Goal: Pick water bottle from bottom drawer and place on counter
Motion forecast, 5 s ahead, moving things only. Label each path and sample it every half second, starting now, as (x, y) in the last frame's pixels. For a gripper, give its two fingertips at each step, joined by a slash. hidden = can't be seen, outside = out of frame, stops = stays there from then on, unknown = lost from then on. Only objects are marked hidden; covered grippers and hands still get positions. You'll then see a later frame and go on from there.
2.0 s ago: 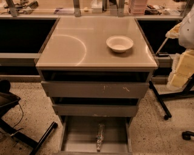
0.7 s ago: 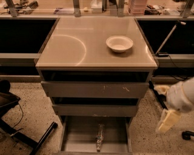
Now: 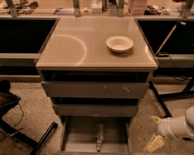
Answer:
robot gripper: (147, 150)/(152, 117) (141, 154)/(149, 126) (137, 154)/(146, 130) (131, 153)/(141, 130) (117, 146)/(129, 125) (115, 147)/(127, 127) (110, 147)/(122, 128) (97, 144)/(113, 125) (97, 143)/(113, 125) (99, 140)/(117, 124) (102, 137)/(121, 123)

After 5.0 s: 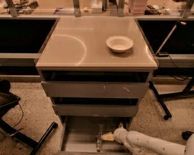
clear plastic water bottle: (100, 137) (100, 137) (100, 137) (100, 137) (100, 137) (100, 137) (99, 136) (98, 137) (91, 137) (88, 136) (90, 134)
robot gripper: (102, 137)/(121, 123) (97, 140)/(116, 128) (95, 142)/(113, 130) (94, 143)/(112, 131) (93, 143)/(110, 131) (92, 144)/(109, 132) (89, 145)/(107, 133) (88, 145)/(106, 133) (84, 144)/(103, 132) (83, 142)/(101, 132) (86, 140)/(99, 133)

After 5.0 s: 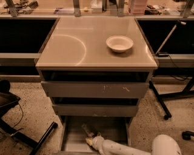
clear plastic water bottle: (90, 134) (93, 133) (97, 131) (109, 123) (112, 120) (114, 120) (119, 116) (120, 118) (124, 125) (130, 129) (140, 128)
robot gripper: (86, 140)/(99, 133) (89, 137)/(99, 133) (94, 136)/(104, 131) (105, 128)/(115, 123) (109, 125)/(118, 120) (111, 125)/(121, 120) (116, 121)/(125, 117) (116, 124)/(126, 119) (120, 131)/(130, 127) (126, 136)/(138, 132) (135, 135)/(149, 132)

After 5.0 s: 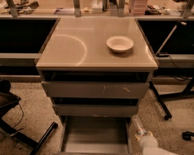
clear plastic water bottle: (140, 128) (144, 129) (145, 126) (146, 116) (149, 104) (149, 100) (150, 96) (149, 89) (154, 88) (160, 88) (185, 87)
robot gripper: (135, 135)/(149, 132) (139, 137)/(154, 133) (140, 134)/(155, 130) (141, 125)/(157, 120) (142, 114)/(161, 107) (143, 111)/(162, 104) (143, 108)/(162, 100) (145, 98)/(159, 91) (152, 98)/(164, 90) (159, 98)/(170, 88) (185, 98)/(193, 86)

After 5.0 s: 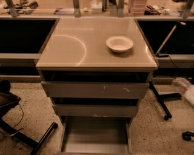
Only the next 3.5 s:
clear plastic water bottle: (185, 87) (193, 72) hidden hidden (113, 51) stops
robot gripper: (185, 98)/(193, 86) outside (153, 50)/(167, 41) (120, 43)/(133, 37) (105, 58)/(118, 53) (106, 57)/(119, 52) stops

